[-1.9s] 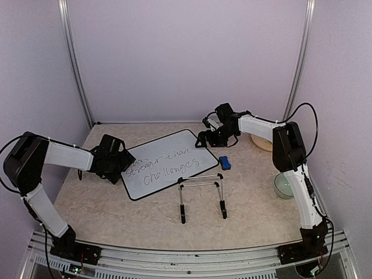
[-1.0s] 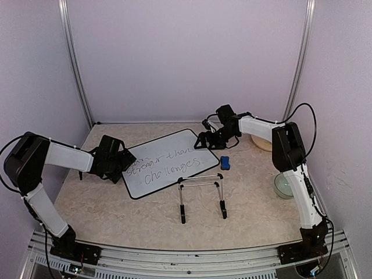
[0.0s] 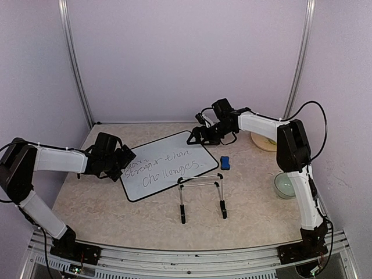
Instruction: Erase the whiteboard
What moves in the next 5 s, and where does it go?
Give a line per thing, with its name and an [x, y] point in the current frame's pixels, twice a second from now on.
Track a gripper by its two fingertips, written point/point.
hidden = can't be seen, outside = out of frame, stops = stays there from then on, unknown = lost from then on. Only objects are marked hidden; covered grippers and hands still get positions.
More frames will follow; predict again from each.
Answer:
robot's left gripper: [121, 172]/[134, 155] [118, 179]/[132, 163] [120, 178]/[134, 162] [120, 177]/[134, 162] [120, 177]/[135, 162] [128, 165]/[142, 149] [112, 171]/[127, 155] [109, 186]/[125, 172] [117, 182]/[132, 167] stops
robot's right gripper: [189, 143]/[202, 144] [191, 150]/[206, 149] [193, 150]/[207, 150] [202, 145]/[216, 146] [194, 151]/[207, 151] [191, 153]/[203, 154] [191, 153]/[203, 154] [196, 158]/[209, 158] stops

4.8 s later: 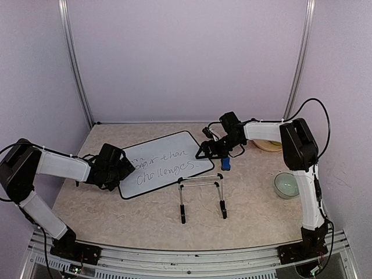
black-framed whiteboard: [160, 163] [157, 164] [152, 164] [153, 164] [153, 164] [153, 164] [153, 164] [156, 163] stops
robot's left gripper: [117, 181]/[132, 167] [120, 178]/[135, 164] [123, 171]/[139, 156] [108, 188]/[125, 174] [107, 194]/[124, 181] [111, 192]/[128, 179] [110, 192]/[128, 179] [114, 191]/[132, 179] [113, 185]/[130, 172] [101, 153]/[117, 138] [100, 157]/[116, 144]
robot's right gripper: [196, 158]/[208, 158] [194, 159]/[206, 159] [184, 159]/[196, 159] [190, 156]/[203, 155] [195, 163]/[208, 162] [193, 166]/[205, 164] [193, 164]/[205, 165] [186, 164]/[195, 167] [189, 156]/[199, 157] [209, 154]/[224, 152] [221, 169]/[236, 164]

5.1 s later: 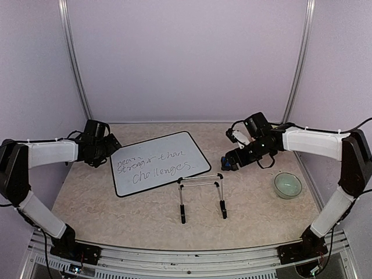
metal stand with black feet: [202, 195] [202, 195] [201, 193] [201, 179] [224, 153] [244, 153] [250, 161] stops
robot's left gripper: [101, 158]/[117, 144] [100, 157]/[116, 143] [100, 163]/[116, 150] [100, 164]/[117, 151] [100, 164]/[116, 151] [99, 164]/[116, 150] [100, 161]/[116, 147] [116, 136]/[132, 126] [124, 132]/[139, 123] [128, 143]/[143, 135] [133, 146]/[147, 140]
robot's right gripper: [224, 165]/[239, 159] [207, 178]/[216, 161] [199, 180]/[201, 173] [199, 175]/[199, 175] [233, 130]/[233, 130] [251, 138]/[251, 138] [254, 148]/[262, 146] [241, 136]/[252, 133] [220, 163]/[232, 159] [221, 167]/[233, 164] [224, 161]/[236, 160]

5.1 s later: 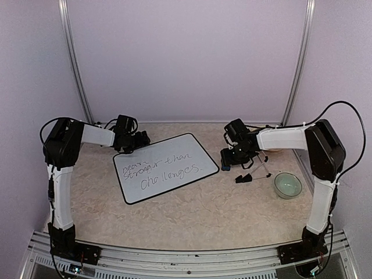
black-framed whiteboard: [163, 167] [163, 168] [163, 168] [164, 169] [164, 169] [164, 169] [164, 169] [164, 169] [164, 169] [170, 173] [183, 180]
blue eraser: [226, 163] [225, 163] [226, 164] [227, 165] [227, 167] [227, 167] [227, 167] [227, 167] [227, 166] [224, 157] [211, 161]
robot's left gripper: [134, 148]/[150, 141] [134, 149]/[150, 143] [134, 150]/[150, 144] [134, 150]/[150, 144] [134, 150]/[150, 144] [134, 150]/[150, 145] [135, 150]/[150, 145] [135, 150]/[150, 145] [135, 150]/[150, 145] [139, 153]/[155, 148] [150, 161]/[167, 158]
robot's right gripper: [223, 162]/[235, 160] [220, 158]/[230, 157] [222, 160]/[229, 159] [222, 162]/[230, 162] [223, 163]/[232, 163] [223, 167]/[233, 166] [221, 165]/[231, 164] [222, 165]/[233, 164] [224, 165]/[229, 165] [222, 157]/[227, 156] [207, 156]/[212, 155]

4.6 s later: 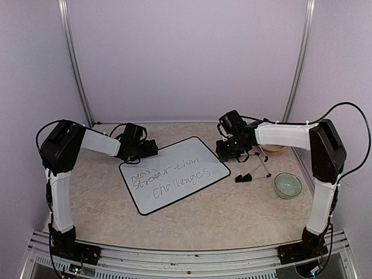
black-framed whiteboard: [171, 173] [184, 181] [184, 183] [184, 183] [184, 183] [184, 183] [184, 183] [184, 183] [184, 183] [185, 183] [189, 184]
blue eraser: [223, 156] [208, 162] [180, 180] [190, 171] [166, 188] [169, 183] [155, 195] [155, 194] [159, 194] [163, 197] [174, 177]
robot's left gripper: [141, 155]/[158, 150] [150, 162]/[168, 159] [147, 167]/[165, 162] [138, 170]/[155, 163] [124, 179]/[139, 170] [118, 176]/[133, 166] [116, 174]/[130, 164] [114, 175]/[129, 165] [121, 174]/[136, 164] [130, 173]/[145, 164] [139, 178]/[154, 170]
robot's right gripper: [219, 154]/[224, 153] [206, 159]/[211, 158] [177, 179]/[181, 177] [188, 171]/[193, 169] [162, 187]/[167, 184] [164, 186]/[169, 183] [153, 196]/[157, 191] [157, 193]/[161, 187] [157, 194]/[161, 189] [167, 202]/[171, 196] [168, 172]/[174, 169]

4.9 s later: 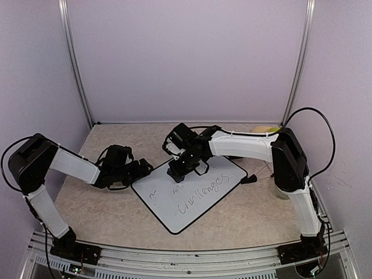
blue eraser: [176, 176] [168, 185] [156, 200] [161, 196] [170, 193] [171, 209] [169, 212] [166, 209] [183, 214] [182, 196] [198, 181]
robot's left gripper: [138, 176]/[152, 168] [136, 185]/[150, 176] [123, 179]/[137, 170] [119, 178]/[133, 168] [119, 178]/[132, 167] [119, 179]/[133, 169] [119, 179]/[133, 169] [119, 179]/[133, 169] [120, 178]/[134, 168] [124, 179]/[138, 169] [123, 179]/[137, 169]
robot's right gripper: [173, 176]/[178, 173] [164, 185]/[170, 183] [151, 203]/[156, 200] [165, 191]/[170, 188] [160, 202]/[165, 198] [165, 213]/[170, 209] [177, 216]/[182, 211] [167, 210]/[172, 205] [186, 212]/[191, 206] [181, 198]/[187, 193] [198, 183]/[204, 179]

